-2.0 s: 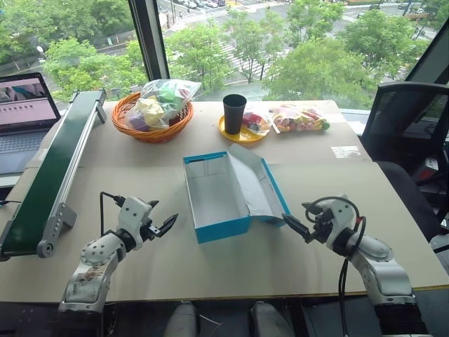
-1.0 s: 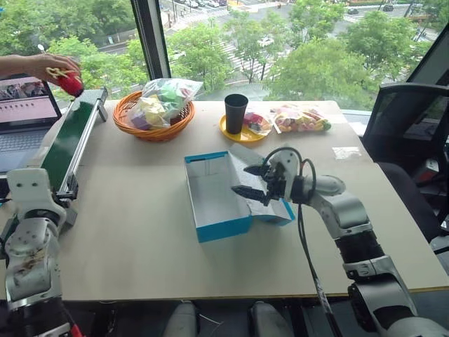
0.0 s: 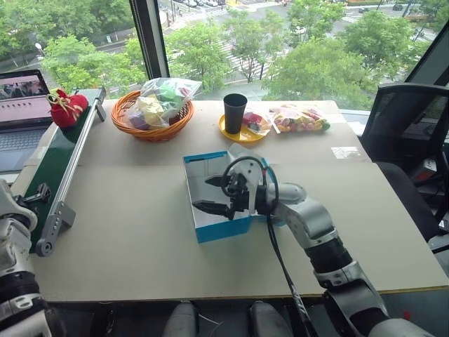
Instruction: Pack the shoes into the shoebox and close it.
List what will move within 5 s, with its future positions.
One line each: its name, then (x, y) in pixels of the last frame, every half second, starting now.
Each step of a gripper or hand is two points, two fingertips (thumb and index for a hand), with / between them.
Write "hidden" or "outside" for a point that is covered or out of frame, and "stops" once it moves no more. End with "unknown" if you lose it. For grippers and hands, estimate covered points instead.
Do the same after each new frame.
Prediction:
red shoe with cream laces: (69, 110) (55, 131) (43, 153) (36, 171) (77, 158) (152, 134) (212, 123) (223, 140) (227, 141) (232, 143) (230, 162)
left gripper: (0, 184)/(44, 184) (3, 178)/(54, 178) (5, 176)/(50, 178) (13, 180)/(45, 184) (61, 167)/(84, 172) (138, 145)/(155, 150) (199, 134)/(213, 140) (210, 150)/(222, 154) (214, 152)/(227, 156) (217, 153)/(231, 157) (200, 163)/(216, 173)
right gripper: (205, 181)/(192, 204) (224, 168)/(206, 185) (223, 167)/(206, 185) (224, 162)/(207, 181) (228, 154)/(215, 168) (236, 146)/(227, 152) (245, 140)/(239, 142) (247, 128)/(240, 121) (241, 136)/(234, 128) (239, 139)/(234, 144) (231, 154)/(229, 162)

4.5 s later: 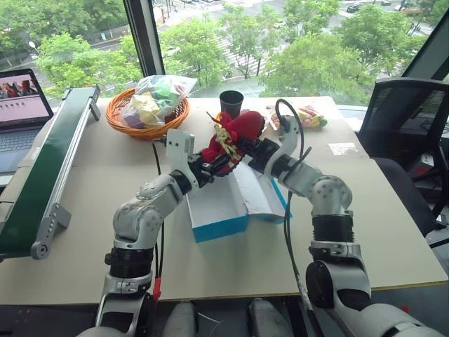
red shoe with cream laces: (232, 143) (230, 162) (228, 182) (226, 188) (221, 189) (219, 190) (219, 190) (219, 190) (218, 190) (220, 190) (223, 189)
red shoe with cream laces: hidden hidden hidden (48, 74) (65, 88) (65, 104) (55, 124) (43, 147) (31, 170) (25, 184) (48, 151)
left gripper: (217, 153)/(231, 157) (200, 163)/(216, 173) (183, 173)/(202, 189) (175, 177)/(196, 196) (142, 178)/(166, 191) (37, 172)/(104, 177) (6, 171)/(64, 172) (0, 169)/(39, 170) (2, 169)/(30, 172) (11, 184)/(35, 190) (41, 154)/(57, 159)
right gripper: (239, 139)/(234, 144) (231, 154)/(229, 162) (223, 169)/(224, 181) (215, 170)/(220, 186) (217, 141)/(206, 156) (199, 151)/(182, 172) (195, 163)/(179, 185) (199, 162)/(183, 184) (203, 160)/(187, 183) (204, 159)/(189, 182) (209, 157)/(194, 177)
human hand: outside outside outside (42, 65)/(51, 56) (15, 69)/(22, 61) outside outside outside outside outside outside

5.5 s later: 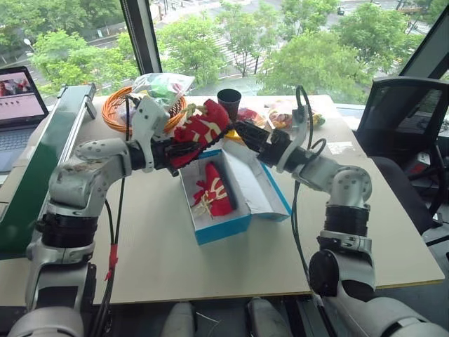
red shoe with cream laces: (201, 133) (222, 135) (228, 138) (230, 134) (227, 135) (222, 150) (217, 166) (209, 189) (206, 183) (202, 195) (199, 202)
left gripper: (191, 140)/(201, 146) (214, 143)/(223, 148) (220, 148)/(230, 152) (222, 145)/(232, 149) (206, 145)/(218, 150) (172, 155)/(188, 164) (138, 166)/(159, 178) (157, 199)/(171, 219) (156, 206)/(169, 227) stops
right gripper: (237, 124)/(232, 125) (242, 132)/(236, 124) (246, 138)/(239, 134) (240, 132)/(234, 127) (232, 131)/(226, 126) (227, 140)/(221, 140) (222, 149)/(217, 154) (213, 173)/(208, 178) (209, 165)/(203, 170) (204, 178)/(199, 184) (201, 182)/(198, 192)

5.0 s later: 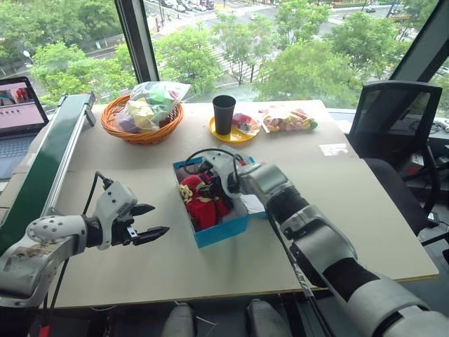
red shoe with cream laces: (199, 202) (201, 198) (201, 198) (197, 198) (194, 199) (188, 204) (195, 205) stops
blue shoebox with hinged lid: (227, 197) (230, 196) (230, 195) (226, 195) (222, 196) (216, 198) (223, 200) (226, 199) (224, 199) (223, 198) (221, 190)
left gripper: (155, 208)/(170, 228) (160, 209)/(174, 230) (178, 196)/(187, 221) (163, 195)/(170, 220) (147, 187)/(159, 211) (145, 190)/(159, 215) (153, 188)/(166, 212) (163, 183)/(172, 207) (176, 176)/(182, 201) (160, 179)/(164, 204) (135, 161)/(143, 188)
right gripper: (201, 182)/(198, 192) (199, 169)/(196, 188) (246, 158)/(230, 178) (226, 164)/(213, 177) (204, 179)/(198, 194) (194, 201)/(196, 215) (210, 189)/(210, 201) (236, 152)/(229, 157) (283, 231)/(274, 234) (273, 218)/(268, 222) (269, 191)/(263, 194)

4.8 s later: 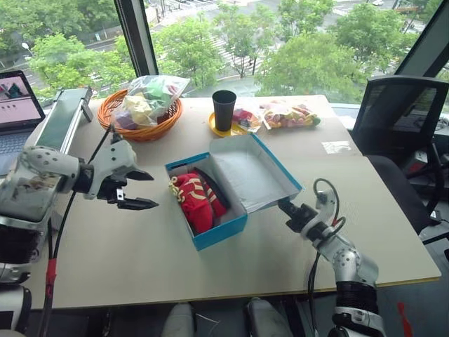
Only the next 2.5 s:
blue shoebox with hinged lid: (228, 192) (211, 189) (202, 197) (196, 203) (201, 201) (200, 201)
left gripper: (154, 179)/(159, 205) (107, 135)/(118, 162) (104, 152)/(113, 178) (127, 168)/(136, 195) (144, 185)/(154, 210) (143, 196)/(162, 208)
right gripper: (282, 197)/(276, 201) (249, 183)/(242, 185) (202, 192)/(195, 196) (183, 198)/(177, 206) (238, 181)/(226, 199) (296, 206)/(275, 213)

